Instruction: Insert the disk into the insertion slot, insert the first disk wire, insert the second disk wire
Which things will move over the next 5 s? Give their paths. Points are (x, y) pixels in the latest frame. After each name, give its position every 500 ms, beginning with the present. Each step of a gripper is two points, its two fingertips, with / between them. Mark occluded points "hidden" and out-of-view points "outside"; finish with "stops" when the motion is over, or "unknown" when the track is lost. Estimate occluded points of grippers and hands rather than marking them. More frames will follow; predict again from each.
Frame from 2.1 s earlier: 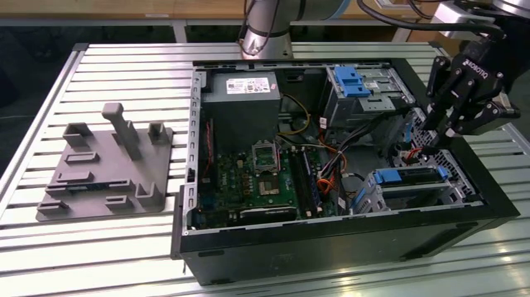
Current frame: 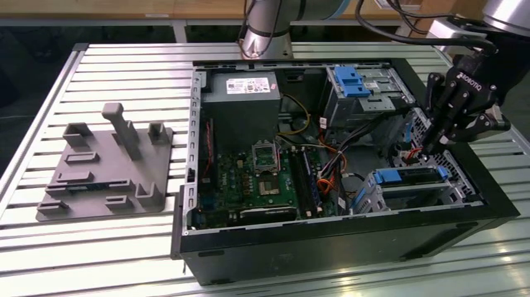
gripper: (427, 146)/(433, 154) (426, 146)/(432, 153) (425, 146)/(432, 153) (425, 146)/(432, 153) (425, 146)/(432, 153) (425, 146)/(432, 153) (426, 147)/(432, 154) (428, 149)/(430, 152) (428, 150)/(431, 152) (427, 151)/(429, 154) (418, 152)/(420, 154)

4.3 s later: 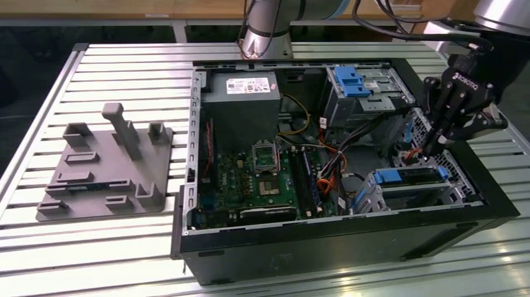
black power connector with colored wires: (420, 153) (417, 152) (414, 151) (411, 150) (410, 150) (409, 150) (410, 151) (410, 151) (412, 152) stops
gripper: (428, 151)/(431, 154) (421, 151)/(424, 154) (417, 151)/(419, 154) (416, 147)/(418, 150) (415, 147)/(418, 150) (416, 148)/(418, 151) (416, 148)/(418, 151) (416, 149)/(419, 152) (419, 150)/(421, 153) (421, 153)/(423, 156) (422, 154)/(424, 158)

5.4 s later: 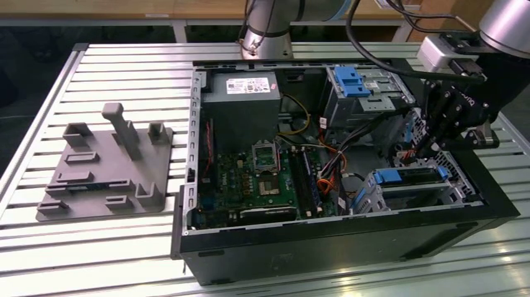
gripper: (422, 153)/(424, 156) (423, 152)/(425, 156) (423, 153)/(425, 156) (423, 154)/(425, 158) (425, 157)/(427, 160) (425, 159)/(427, 162) (426, 161)/(428, 164) stops

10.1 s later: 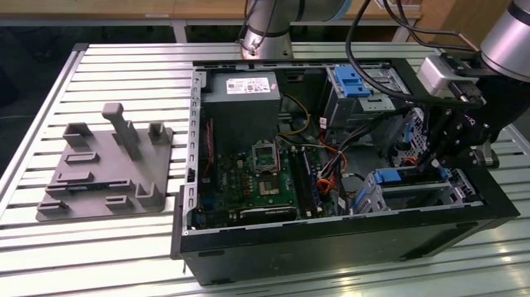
gripper: (423, 169)/(425, 173) (422, 167)/(426, 174) (426, 160)/(432, 170) (433, 151)/(439, 162) (439, 144)/(446, 155) (440, 144)/(447, 155) (440, 144)/(447, 155) (440, 144)/(447, 155) (435, 136)/(442, 147) (431, 130)/(437, 140) (429, 134)/(436, 144)

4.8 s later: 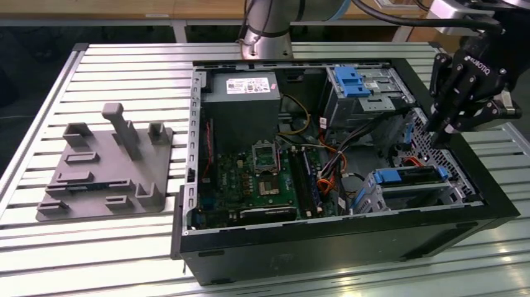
gripper: (431, 133)/(438, 142) (426, 135)/(433, 144) (422, 135)/(429, 144) (421, 137)/(429, 146) (420, 138)/(428, 147) (420, 140)/(428, 149) (418, 142)/(427, 150) (412, 137)/(420, 145) (409, 140)/(417, 147) (405, 142)/(414, 149) (404, 143)/(412, 150)

